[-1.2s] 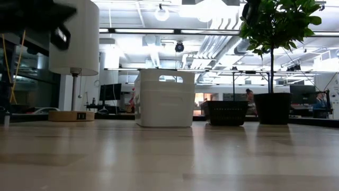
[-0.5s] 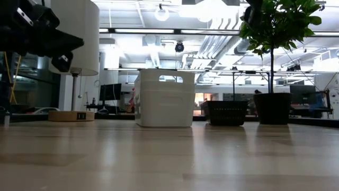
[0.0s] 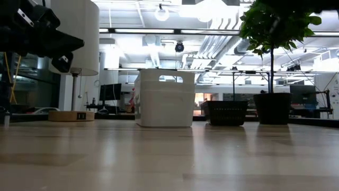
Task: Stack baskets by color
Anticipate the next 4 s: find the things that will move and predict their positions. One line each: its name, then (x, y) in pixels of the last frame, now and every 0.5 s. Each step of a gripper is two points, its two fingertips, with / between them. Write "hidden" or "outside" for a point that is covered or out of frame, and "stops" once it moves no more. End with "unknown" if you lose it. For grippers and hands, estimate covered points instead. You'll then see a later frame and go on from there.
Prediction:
robot's right gripper: outside (266, 19)/(266, 19) (263, 48)/(263, 48) stops

